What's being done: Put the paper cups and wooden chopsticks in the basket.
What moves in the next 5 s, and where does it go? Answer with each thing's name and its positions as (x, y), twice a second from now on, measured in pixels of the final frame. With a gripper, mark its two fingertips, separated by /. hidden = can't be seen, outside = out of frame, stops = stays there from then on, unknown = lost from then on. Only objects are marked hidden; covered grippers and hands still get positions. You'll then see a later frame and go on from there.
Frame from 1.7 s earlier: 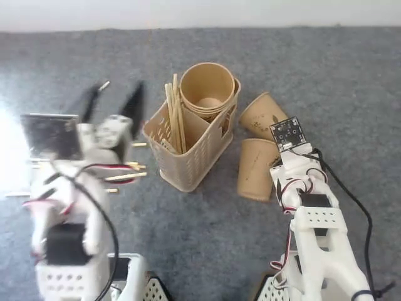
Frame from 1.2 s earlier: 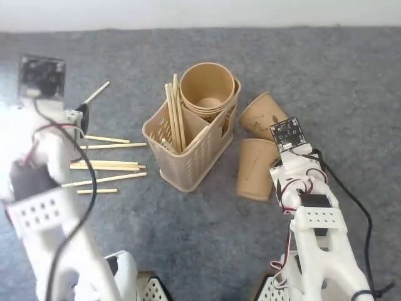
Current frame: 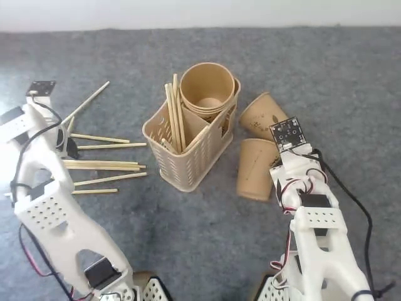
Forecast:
wooden chopstick: (62, 154) (61, 153) (58, 135) (67, 95) (99, 64) (138, 69) (158, 97) (179, 125) (191, 142) stops
left gripper: (56, 154)/(77, 157) (58, 155)/(68, 157) (56, 134)/(62, 135) (63, 85)/(70, 85) (93, 41)/(100, 40) (128, 32)/(137, 32) (140, 46)/(154, 46) (152, 60)/(171, 60) (129, 76)/(154, 75) (69, 92)/(95, 91) (61, 93)/(83, 101)

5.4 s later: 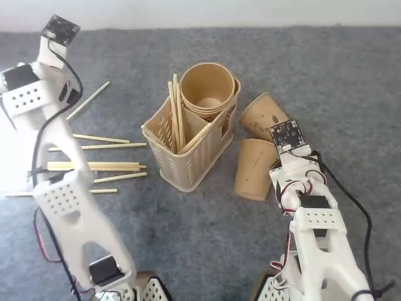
wooden chopstick: (70, 117) (70, 117) (70, 117) (69, 117) (74, 124) (73, 101) hidden (125, 49) (151, 45) (163, 73) (166, 119)
left gripper: (55, 94)/(75, 104) (61, 116)/(78, 128) (60, 116)/(74, 126) (61, 118)/(68, 125) (63, 126)/(68, 130) (63, 103)/(68, 107) (85, 67)/(91, 71) (125, 34)/(133, 33) (147, 23)/(156, 23) (160, 70)/(168, 68) (170, 88)/(201, 95)
right gripper: (277, 163)/(283, 159) (276, 164)/(281, 160) (275, 164)/(281, 160) (273, 166)/(279, 162) (271, 168)/(277, 164) stops

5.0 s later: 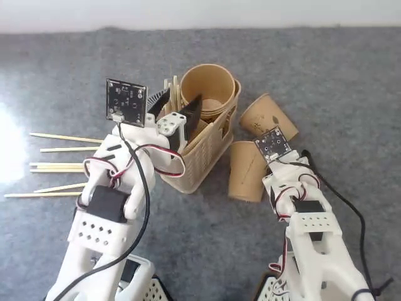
wooden chopstick: (166, 119) (166, 120) (166, 121) (166, 121) (166, 121) (170, 121) (175, 121) stops
brown paper cup: (268, 120) (268, 120) (268, 120) (268, 120) (268, 120) (268, 120) (268, 120) (268, 121) (268, 122) (270, 120) (283, 119)
brown paper cup: (248, 171) (254, 172) (258, 172) stops
left gripper: (170, 88)/(201, 95) (119, 134)/(148, 134) (89, 163)/(117, 160) (94, 169)/(121, 166) (98, 175)/(125, 172) (101, 176)/(127, 173) stops
right gripper: (270, 169)/(276, 165) (282, 164)/(289, 160) (286, 159)/(293, 153) (277, 153)/(282, 145) (269, 147)/(272, 136) (270, 145)/(274, 132) (274, 144)/(280, 129) (279, 139)/(288, 122) (285, 129)/(298, 112) (288, 128)/(301, 112) (318, 140)/(331, 124)

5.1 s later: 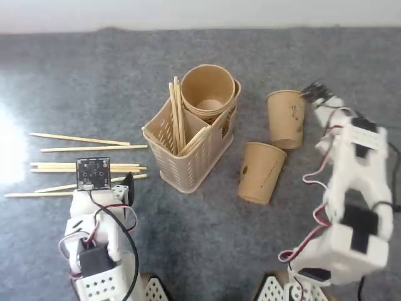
brown paper cup: (286, 119) (286, 119) (286, 119) (286, 122) (298, 140) (298, 136) (294, 136) (293, 137) (297, 139) (303, 128) (310, 108)
left gripper: (103, 175)/(130, 172) (103, 175)/(130, 172) (103, 175)/(130, 172) (106, 175)/(132, 172) (111, 176)/(137, 174) stops
right gripper: (326, 143)/(338, 127) (305, 114)/(317, 94) (296, 90)/(308, 73) (292, 96)/(304, 82) (317, 116)/(322, 98) (365, 109)/(373, 94) (306, 113)/(310, 95) (300, 117)/(303, 100) (310, 122)/(312, 112) (318, 113)/(320, 106) (324, 94)/(327, 87)

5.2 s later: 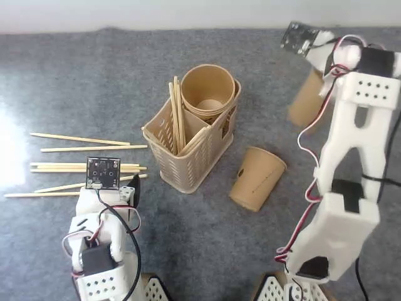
brown paper cup: (313, 100) (276, 108) (202, 189) (167, 234) stops
brown paper cup: (258, 178) (258, 179) (276, 190) (289, 196) (289, 196) (286, 199) (280, 204) (279, 204) (278, 204) (284, 163) (284, 80)
right gripper: (327, 86)/(330, 80) (301, 74)/(305, 67) (274, 67)/(278, 59) (299, 93)/(305, 80) (325, 140)/(330, 121) (310, 170)/(313, 149) (302, 182)/(304, 163) (297, 188)/(298, 175) (292, 194)/(293, 187) (292, 162)/(293, 155) (282, 98)/(284, 90)

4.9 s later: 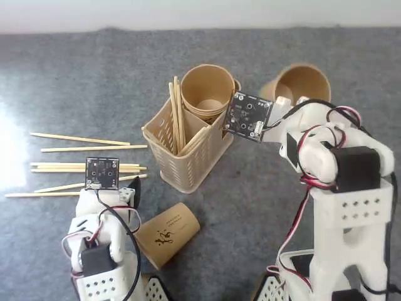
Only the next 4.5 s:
brown paper cup: (296, 92) (237, 35) (216, 66) (226, 74) (222, 84) (222, 73) (222, 75) hidden hidden (207, 87)
right gripper: (293, 108)/(295, 100) (240, 57)/(242, 50) (226, 80)/(226, 72) (238, 89)/(239, 82) (236, 99)/(236, 92) (234, 88)/(236, 81) (223, 89)/(226, 81) (201, 94)/(205, 75) (223, 87)/(231, 67) (293, 92)/(309, 75)

